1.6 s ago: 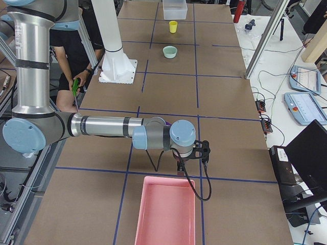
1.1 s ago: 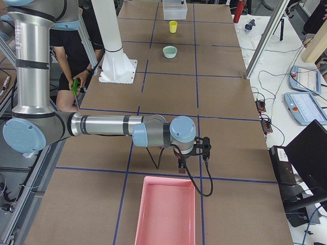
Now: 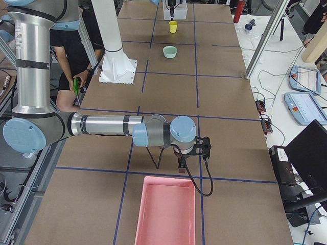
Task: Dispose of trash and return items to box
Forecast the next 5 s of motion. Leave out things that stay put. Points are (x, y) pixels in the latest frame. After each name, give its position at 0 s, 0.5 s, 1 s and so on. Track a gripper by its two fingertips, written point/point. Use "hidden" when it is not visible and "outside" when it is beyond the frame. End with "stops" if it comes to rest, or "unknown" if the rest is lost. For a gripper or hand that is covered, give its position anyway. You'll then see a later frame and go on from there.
robot's left gripper: (171, 19)/(171, 22) (172, 22)/(171, 25) (172, 24)/(172, 27) (173, 26)/(172, 27) (173, 26)/(173, 26) (175, 22)/(175, 22) (179, 17)/(179, 17) (187, 6)/(187, 6) outside outside outside
robot's right gripper: (183, 149)/(182, 168) (184, 149)/(183, 168) (184, 149)/(183, 168) (184, 149)/(183, 168) (184, 149)/(183, 167) (186, 145)/(186, 163) (181, 139)/(180, 155) (175, 128)/(175, 143) (170, 121)/(170, 134) (163, 123)/(163, 135) (161, 127)/(161, 134)

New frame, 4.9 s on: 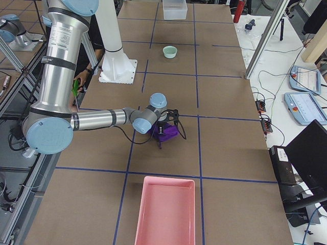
purple cloth: (165, 132) (162, 130) (168, 124) (173, 125) (177, 128) (181, 132) (182, 149) (180, 170) (175, 197) (171, 218) (171, 220)
robot's left gripper: outside outside outside (177, 1)/(177, 2) (172, 8)/(172, 9) (174, 8)/(172, 10) (180, 1)/(177, 5) outside outside/(185, 1) (183, 5)/(182, 9) (177, 16)/(177, 19)
robot's right gripper: (161, 126)/(161, 135) (160, 126)/(160, 127) (165, 119)/(165, 120) (169, 116)/(169, 117) (173, 121)/(174, 122) (176, 124)/(176, 125) (177, 135)/(177, 137) (175, 167)/(175, 168) (169, 205)/(170, 206) (167, 195)/(169, 209) (172, 158)/(172, 178)

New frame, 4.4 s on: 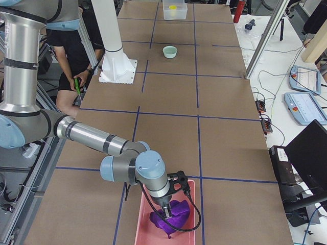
pale green bowl: (170, 52) (170, 52) (170, 52) (170, 52) (170, 52) (170, 52) (172, 48) (179, 37) (184, 26) (188, 14) (193, 2)
robot's left gripper: (184, 3)/(184, 7) (178, 12)/(179, 16) (174, 25)/(175, 29) (171, 40)/(173, 44) (168, 47)/(169, 52) (168, 50)/(168, 52) (168, 48)/(168, 48) (176, 36)/(176, 36) (185, 23)/(185, 23) (191, 10)/(191, 10) outside
robot's right gripper: (166, 202)/(169, 212) (171, 169)/(171, 189) (172, 144)/(172, 161) (171, 141)/(172, 158) (174, 138)/(176, 155) (174, 137)/(176, 154) (174, 138)/(176, 154) (173, 142)/(175, 158) (172, 146)/(173, 163) (173, 149)/(175, 166) (183, 147)/(185, 165)

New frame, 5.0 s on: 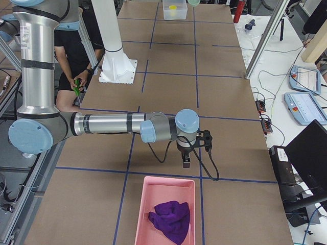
pale green bowl: (194, 1) (190, 0) (183, 0) (176, 0) (173, 4) (173, 6) stops
robot's left gripper: outside outside outside outside outside outside outside outside stops
robot's right gripper: (184, 147)/(186, 164) (190, 142)/(191, 159) stops

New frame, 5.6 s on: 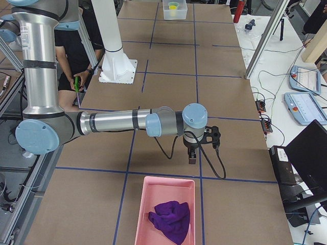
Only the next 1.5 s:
robot's right gripper: (188, 145)/(188, 162) (184, 148)/(183, 166) (183, 149)/(182, 167) (183, 150)/(181, 168)

